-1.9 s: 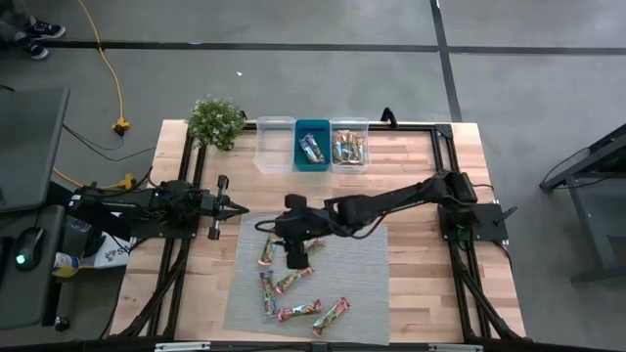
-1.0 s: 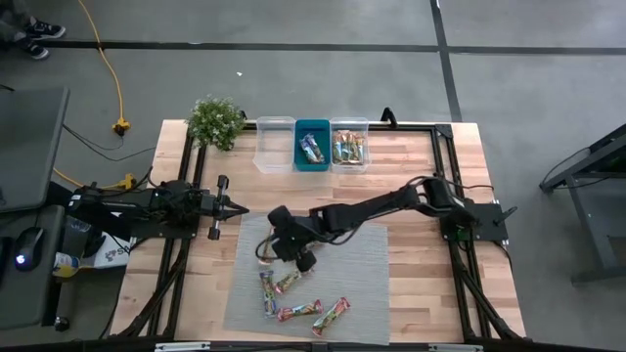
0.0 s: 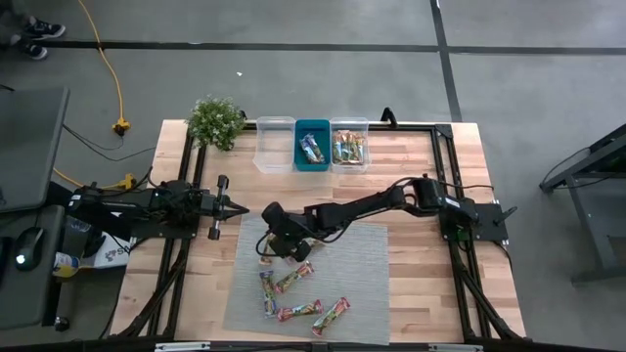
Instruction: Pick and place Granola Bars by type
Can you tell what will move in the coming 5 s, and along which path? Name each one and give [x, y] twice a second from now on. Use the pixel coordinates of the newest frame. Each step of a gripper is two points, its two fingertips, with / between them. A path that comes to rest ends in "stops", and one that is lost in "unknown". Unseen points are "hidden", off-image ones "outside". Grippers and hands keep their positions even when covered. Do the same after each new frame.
right gripper: [268, 242]/[283, 256] [268, 241]/[282, 254] [269, 239]/[281, 252] [270, 238]/[278, 247] [271, 239]/[275, 243] [271, 239]/[275, 243] [270, 237]/[275, 241] [269, 235]/[276, 240] [274, 232]/[282, 240] [277, 231]/[288, 243] [278, 233]/[290, 246]

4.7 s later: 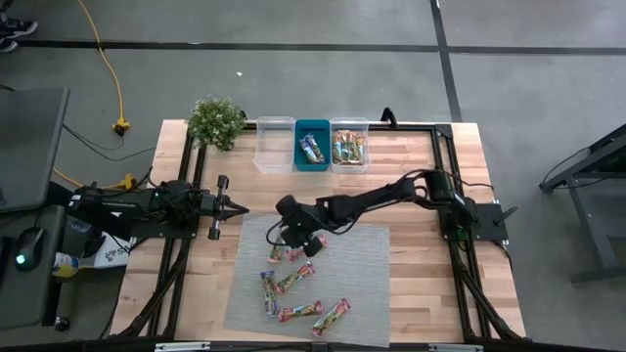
green and orange granola bar: [278, 248] [278, 248] [279, 248] [278, 246] [275, 242] [270, 240] [266, 239] [266, 239] [265, 238] [266, 238] [260, 242]
right gripper: [278, 232]/[291, 244] [278, 234]/[290, 247] [278, 236]/[289, 248] [279, 235]/[287, 243] [278, 233]/[284, 238] [277, 232]/[282, 237] [275, 231]/[280, 237] [274, 231]/[279, 237] [274, 231]/[278, 237] [275, 232]/[279, 238] [269, 235]/[272, 240]

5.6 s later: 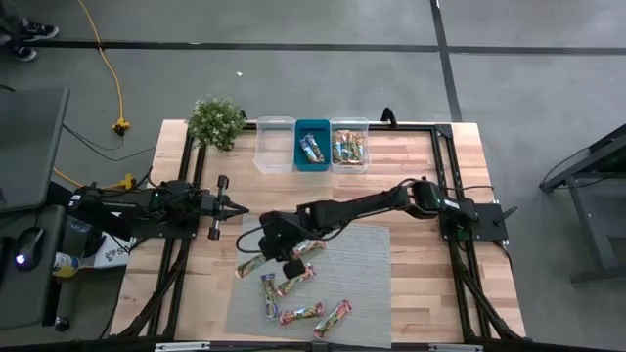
green and orange granola bar: [253, 263] [263, 198] [268, 159] hidden hidden [346, 152] [347, 151] stops
right gripper: [263, 254]/[266, 259] [271, 196]/[273, 200] [291, 146]/[292, 151] [324, 129]/[326, 134] [340, 141]/[343, 145] [342, 146]/[346, 150] [341, 144]/[347, 152] [337, 142]/[345, 154] [325, 145]/[333, 159] [306, 182]/[314, 198] [280, 242]/[278, 261]

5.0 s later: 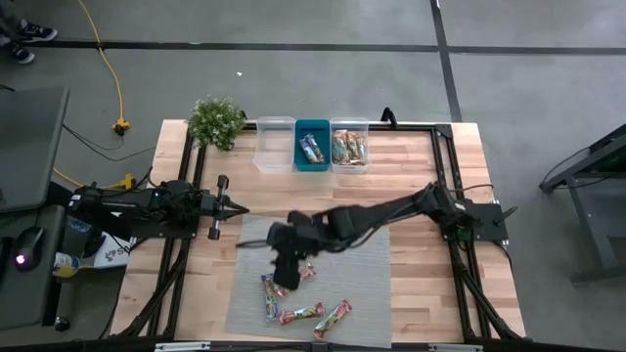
grey placemat: [311, 281] [311, 281] [311, 281] [311, 281] [311, 281] [311, 281] [311, 281] [312, 281] [313, 281] [322, 278] [326, 278]
pink and green granola bar: [301, 313] [301, 313] hidden hidden [301, 313] [301, 313] [301, 313] [302, 312] [302, 312] [312, 307] [315, 303]
right gripper: [280, 242]/[278, 261] [281, 299]/[284, 318] [286, 302]/[281, 321] [291, 307]/[284, 326] [300, 309]/[303, 327] [313, 310]/[318, 329] [322, 312]/[329, 331] [325, 313]/[330, 330] [327, 314]/[329, 328] [333, 315]/[331, 322] [327, 312]/[326, 318]

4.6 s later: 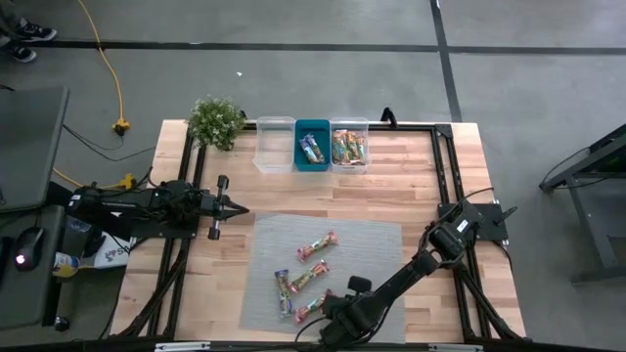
pink and green granola bar: hidden hidden [257, 268] [255, 221] [251, 143] [268, 110] [276, 110] [275, 125] [276, 134] stops
right gripper: [335, 315]/[332, 321] [326, 312]/[325, 317] [284, 280]/[284, 285] [263, 222]/[263, 227] [256, 146]/[254, 151] [273, 112]/[271, 116] [281, 106]/[281, 110] [280, 120]/[282, 125] [281, 129]/[282, 134] stops

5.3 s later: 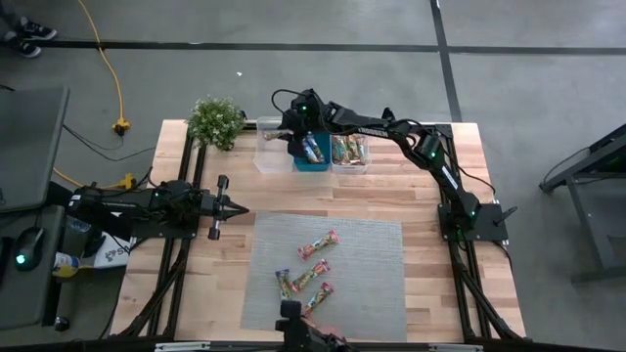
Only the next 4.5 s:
right gripper: [283, 130]/[284, 137] [282, 125]/[278, 137] [275, 112]/[270, 123] [278, 128]/[271, 142] [290, 166]/[292, 183] [296, 211]/[301, 228] [298, 233]/[305, 249] [301, 238]/[308, 254] [304, 241]/[311, 255] [307, 243]/[313, 257]

